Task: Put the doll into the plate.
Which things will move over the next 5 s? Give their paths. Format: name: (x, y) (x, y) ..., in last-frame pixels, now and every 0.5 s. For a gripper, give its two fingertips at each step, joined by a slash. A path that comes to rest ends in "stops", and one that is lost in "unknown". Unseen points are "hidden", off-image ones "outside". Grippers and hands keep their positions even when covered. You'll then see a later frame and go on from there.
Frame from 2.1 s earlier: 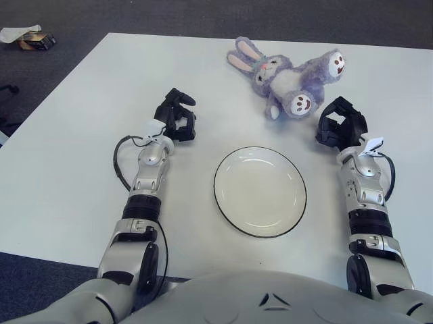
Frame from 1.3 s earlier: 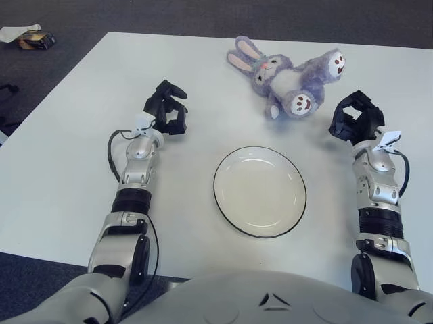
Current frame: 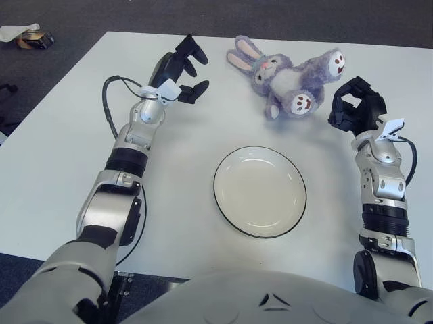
left gripper: (208, 82)/(206, 63) (214, 90)/(221, 59) (221, 98)/(236, 55) (224, 102)/(246, 51) (226, 105)/(254, 48) (230, 101)/(262, 45) (234, 100)/(267, 43) (239, 99)/(272, 41) (246, 97)/(280, 38) (248, 97)/(283, 39) (246, 98)/(283, 42)
right gripper: (334, 102)/(336, 95) (332, 103)/(333, 97) (329, 104)/(330, 98) (325, 107)/(325, 100) (320, 109)/(321, 102) (318, 109)/(319, 103) (316, 112)/(316, 105) (313, 113)/(314, 107) (310, 114)/(313, 108) (315, 119)/(316, 112) (324, 126)/(323, 120)

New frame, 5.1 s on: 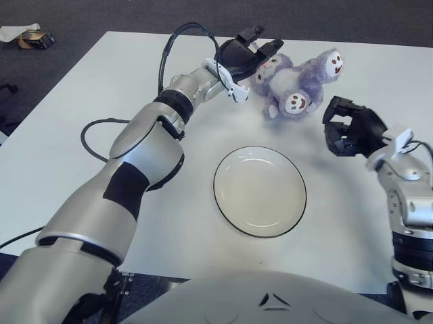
left gripper: (246, 98)/(283, 43) (244, 97)/(278, 41) (242, 98)/(274, 44) (240, 99)/(270, 47) (239, 100)/(267, 49) (238, 100)/(266, 49) (238, 101)/(265, 50) (237, 101)/(264, 51) (237, 101)/(263, 53) (236, 100)/(261, 54) (234, 100)/(259, 54)
right gripper: (326, 127)/(324, 122) (340, 123)/(341, 115) (337, 121)/(344, 96) (333, 119)/(347, 77) (329, 114)/(344, 60) (324, 103)/(332, 45) (318, 94)/(318, 32) (310, 92)/(301, 34) (303, 95)/(289, 43) (301, 96)/(286, 48) (302, 97)/(290, 62)

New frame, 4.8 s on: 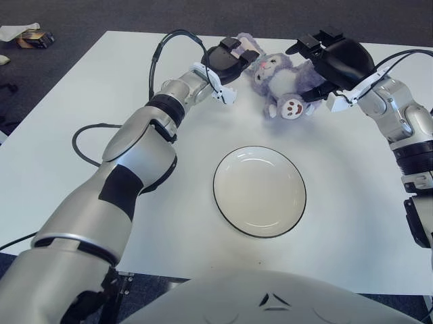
purple plush rabbit doll: (288, 80) (288, 80) (288, 80) (288, 80) (288, 80) (289, 79) (289, 79) (292, 82) (294, 87) (295, 90) (296, 93)
left gripper: (234, 100)/(259, 55) (235, 100)/(260, 54) (237, 100)/(259, 56) (239, 100)/(258, 58) (241, 99)/(259, 56) (243, 99)/(261, 53) (244, 100)/(263, 52) (242, 100)/(262, 51) stops
right gripper: (301, 97)/(286, 53) (302, 98)/(297, 76) (304, 96)/(300, 78) (306, 93)/(302, 79) (307, 91)/(303, 77) (309, 91)/(305, 78) (310, 92)/(307, 81) (313, 90)/(312, 79) (312, 91)/(313, 79) (313, 94)/(316, 82) (317, 96)/(320, 85)

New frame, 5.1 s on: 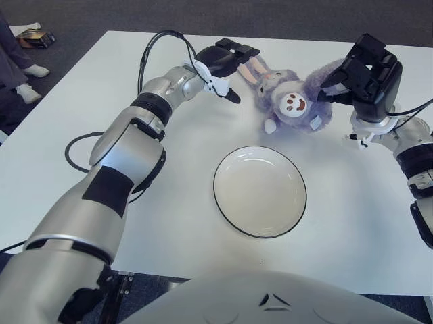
purple plush rabbit doll: (296, 94) (294, 96) (294, 98) (295, 101) (294, 102) (294, 107) (290, 108) (289, 109) stops
left gripper: (239, 102)/(259, 52) (242, 108)/(266, 58) (251, 116)/(282, 65) (258, 121)/(294, 69) (260, 124)/(303, 73) (259, 126)/(309, 80) (262, 124)/(317, 87) (266, 123)/(310, 95) (270, 122)/(310, 94) stops
right gripper: (318, 97)/(321, 86) (314, 99)/(319, 88) (315, 102)/(319, 89) (317, 105)/(322, 90) (315, 106)/(322, 90) (316, 117)/(324, 99) (313, 124)/(321, 104) (312, 129)/(318, 110) (312, 129)/(316, 112) stops

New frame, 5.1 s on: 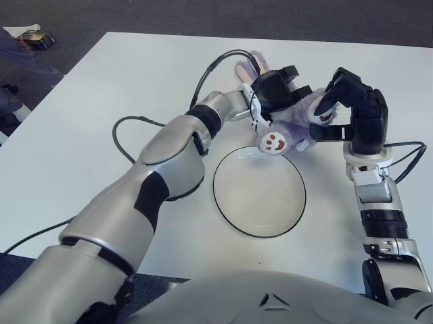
purple plush rabbit doll: (286, 110) (282, 110) (271, 103) (254, 95) (243, 92) (232, 89) (218, 87) (213, 88) (224, 93) (233, 98) (233, 96)
left gripper: (271, 123)/(311, 94) (265, 122)/(305, 95) (260, 118)/(286, 89) (249, 110)/(270, 78) (239, 106)/(260, 74) (227, 104)/(247, 73) (213, 102)/(233, 71) (204, 97)/(225, 70) (207, 90)/(224, 70) (210, 83)/(223, 69) (214, 90)/(228, 77)
right gripper: (311, 130)/(315, 114) (309, 130)/(314, 114) (298, 132)/(296, 117) (318, 136)/(319, 122) (308, 121)/(312, 105) (295, 112)/(302, 97) (293, 115)/(300, 105) (291, 115)/(299, 105) stops

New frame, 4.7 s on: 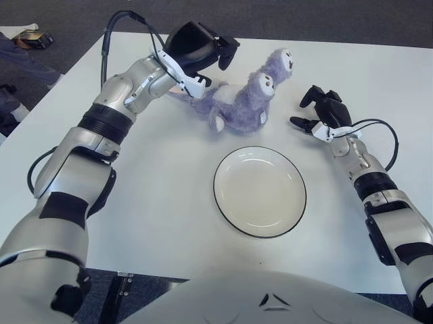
left gripper: (210, 82)/(223, 69) (217, 95)/(231, 82) (218, 101)/(233, 87) (211, 108)/(225, 93) (198, 119)/(225, 88) (197, 116)/(223, 80) (196, 114)/(221, 72) (195, 111)/(219, 63) (200, 112)/(223, 64) (205, 113)/(227, 65) (210, 114)/(231, 66)

